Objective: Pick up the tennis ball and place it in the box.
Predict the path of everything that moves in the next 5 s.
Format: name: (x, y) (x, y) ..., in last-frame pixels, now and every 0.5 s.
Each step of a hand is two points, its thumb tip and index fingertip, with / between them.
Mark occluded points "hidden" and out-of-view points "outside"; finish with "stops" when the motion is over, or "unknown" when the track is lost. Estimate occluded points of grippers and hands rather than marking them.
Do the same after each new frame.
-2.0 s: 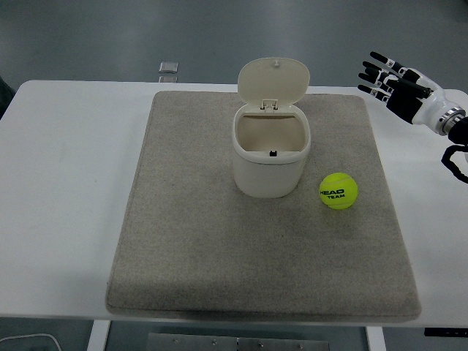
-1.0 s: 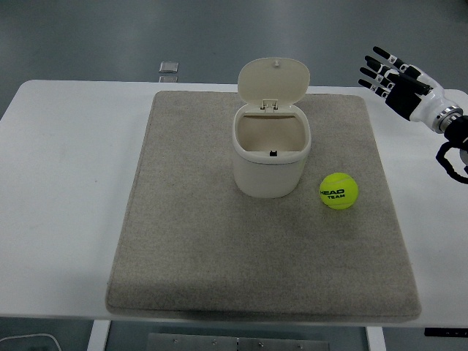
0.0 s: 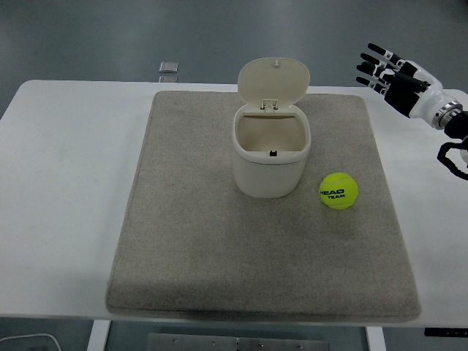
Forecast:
yellow tennis ball: (339, 191) (339, 191) (339, 191) (339, 191) (339, 191) (339, 191) (339, 191) (339, 191) (339, 190) (341, 189) (364, 170)
black and white robot hand: (384, 77)/(369, 45) (373, 76)/(364, 43) (357, 107)/(352, 65) (367, 157)/(348, 109) (360, 195)/(335, 149) (351, 204)/(327, 158) (345, 210)/(321, 164) (343, 212)/(319, 171) (341, 209)/(320, 175) (341, 208)/(322, 175) (366, 189)/(344, 155)

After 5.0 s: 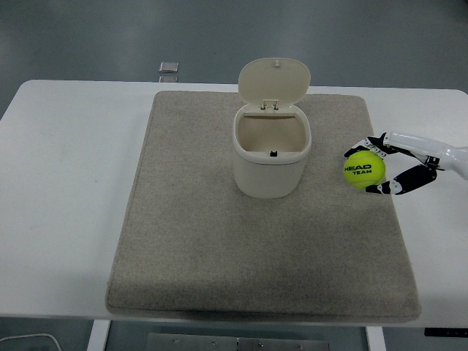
yellow tennis ball: (364, 170) (364, 137) (315, 127) (293, 119) (288, 119) (288, 120) (289, 123) (287, 134) (272, 152) (276, 149) (278, 148)
black and white robot hand: (366, 189)/(344, 155) (367, 160)/(341, 122) (320, 150)/(291, 113) (297, 141)/(270, 103) (290, 142)/(265, 104) (291, 142)/(266, 104) (292, 145)/(267, 107) (294, 149)/(265, 103) (302, 152)/(271, 104) (351, 141)/(326, 90) (355, 105)/(349, 65)

